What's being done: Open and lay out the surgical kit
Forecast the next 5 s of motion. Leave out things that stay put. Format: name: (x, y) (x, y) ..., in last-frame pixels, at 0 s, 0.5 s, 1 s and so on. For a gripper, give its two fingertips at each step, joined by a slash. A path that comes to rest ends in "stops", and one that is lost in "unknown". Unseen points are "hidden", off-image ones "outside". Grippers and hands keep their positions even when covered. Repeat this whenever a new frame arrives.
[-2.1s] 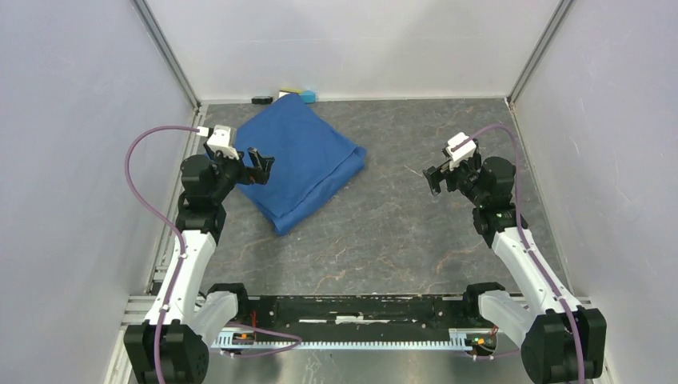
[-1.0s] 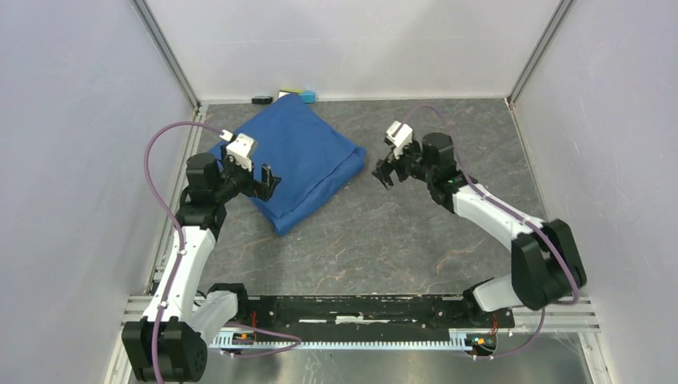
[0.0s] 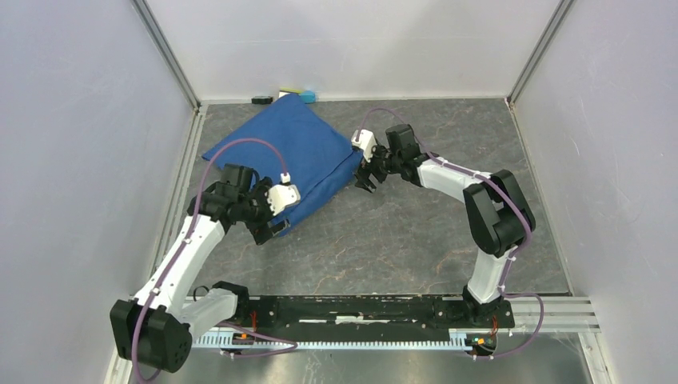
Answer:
blue surgical wrap: (286, 161) (286, 161) (289, 162) (294, 162) (313, 175) (338, 190) (340, 191) (342, 192) (342, 192) (345, 190) (353, 182)
robot's left gripper: (266, 206)/(277, 233) (273, 205)/(275, 233) (286, 209)/(285, 217) (317, 213)/(316, 218) (370, 208)/(369, 210) (397, 216)/(397, 217) (405, 222)/(398, 251) (315, 161)/(335, 185) (265, 185)/(290, 184) (280, 196)/(299, 188) (297, 179)/(316, 171)
robot's right gripper: (356, 184)/(365, 162) (368, 195)/(377, 173) (378, 201)/(388, 177) (399, 186)/(415, 165) (426, 181)/(448, 165) (447, 177)/(472, 165) (438, 172)/(462, 160) (412, 172)/(432, 157) (385, 185)/(401, 170) (379, 188)/(395, 175) (389, 184)/(406, 173)

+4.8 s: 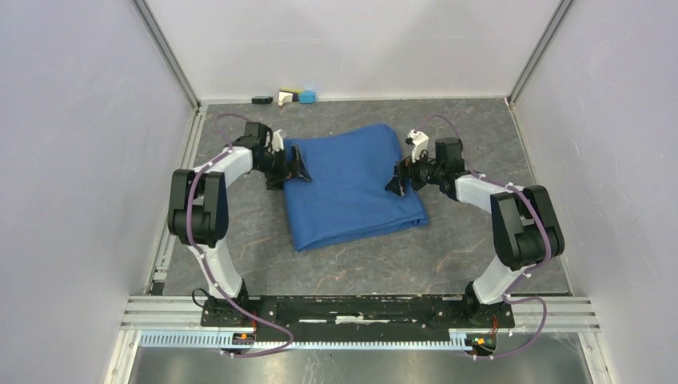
blue surgical wrap: (352, 186) (354, 173) (357, 161) (360, 149) stops
robot's left gripper: (292, 188)/(312, 180) (303, 158)/(322, 150) (307, 147)/(325, 138) (309, 143)/(326, 133) (310, 140)/(328, 129) (306, 139)/(324, 129) (295, 119)/(317, 119) (380, 147)/(394, 170) (405, 161)/(415, 182) (406, 165)/(413, 180) (409, 171)/(409, 171)
robot's right gripper: (385, 187)/(402, 175) (390, 176)/(409, 166) (391, 165)/(410, 156) (392, 155)/(411, 147) (393, 153)/(412, 145) (400, 147)/(420, 138) (424, 139)/(449, 124) (437, 171)/(463, 158) (461, 182)/(487, 176) (459, 184)/(484, 179) (459, 185)/(483, 180)

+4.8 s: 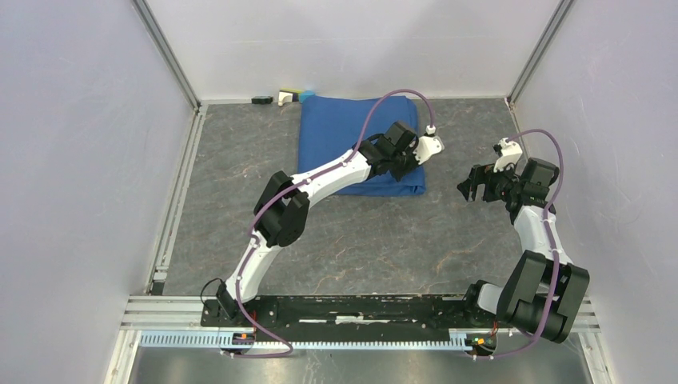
blue surgical wrap: (361, 146) (360, 144) (332, 140) (307, 148) (304, 152) (304, 152) (304, 152) (304, 152) (307, 151) (331, 148) (358, 154)
robot's left gripper: (409, 170)/(410, 172) (404, 161)/(404, 161) (240, 114)/(240, 114) (146, 213)/(174, 204) (165, 176)/(195, 171) (201, 172)/(228, 168) (206, 173)/(233, 170) (207, 174)/(234, 170) (208, 174)/(235, 171) (212, 161)/(239, 160) (215, 163)/(241, 162)
robot's right gripper: (459, 185)/(483, 180) (458, 185)/(483, 180) (457, 185)/(481, 180) (455, 186)/(478, 180) (390, 174)/(407, 149) (320, 186)/(324, 157) (320, 189)/(322, 166) (322, 175)/(323, 172) (342, 147)/(342, 147) (503, 147)/(503, 147) (537, 194)/(569, 192)

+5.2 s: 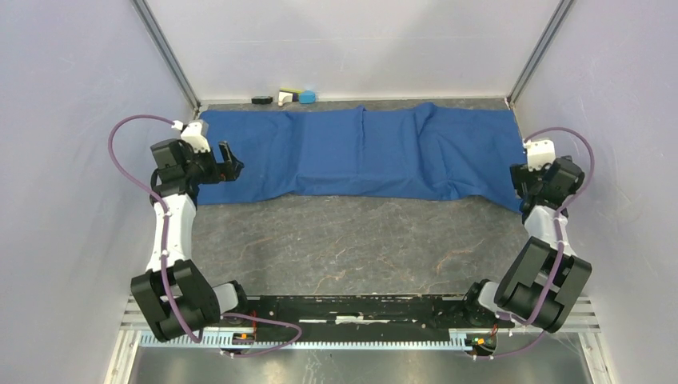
robot's left gripper: (216, 166)/(242, 165) (219, 169)/(244, 170) (218, 162)/(244, 162) (221, 158)/(246, 158) (222, 148)/(247, 148) (241, 128)/(264, 128) (272, 116)/(289, 109) (276, 114)/(293, 120) (281, 95)/(292, 112) (284, 104)/(292, 123) (297, 110)/(300, 124)
robot's right gripper: (525, 183)/(559, 177) (484, 178)/(510, 166) (481, 138)/(510, 132) (470, 125)/(496, 121) (471, 127)/(496, 122) (464, 130)/(490, 124) (452, 117)/(479, 108) (447, 142)/(472, 133) (446, 150)/(470, 140) (446, 155)/(470, 145) (446, 158)/(469, 149)

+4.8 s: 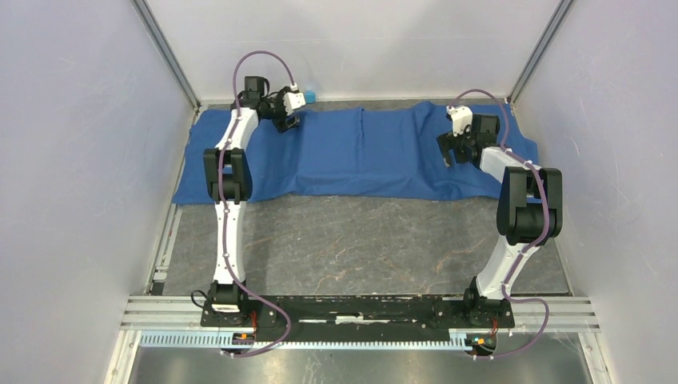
robot's left gripper: (294, 107)/(299, 125) (298, 118)/(298, 118) (293, 111)/(294, 113) (283, 100)/(301, 106) (291, 118)/(304, 112) (301, 120)/(308, 113) (307, 114)/(307, 114) (305, 116)/(305, 116) (309, 122)/(309, 122) (312, 158)/(312, 158) (306, 159)/(315, 166)

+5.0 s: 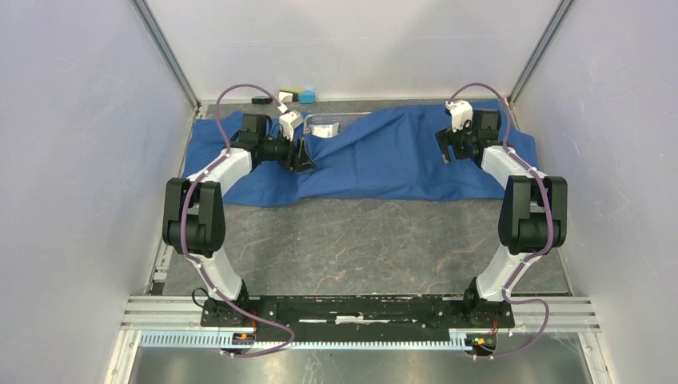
robot's left gripper: (306, 159)/(315, 166) (301, 107)/(315, 121) (306, 126)/(318, 138) (312, 138)/(317, 143) (313, 135)/(313, 135) (326, 150)/(326, 150) (325, 216)/(325, 216) (324, 216)/(324, 216) (325, 214)/(325, 214) (326, 210)/(326, 210) (326, 205)/(326, 205)
robot's right gripper: (443, 153)/(467, 143) (443, 154)/(467, 143) (443, 157)/(467, 146) (443, 158)/(467, 147) (443, 158)/(467, 147) (446, 148)/(471, 137) (430, 141)/(455, 127) (392, 126)/(414, 109) (389, 133)/(412, 120) (400, 139)/(407, 136) (417, 140)/(417, 140)

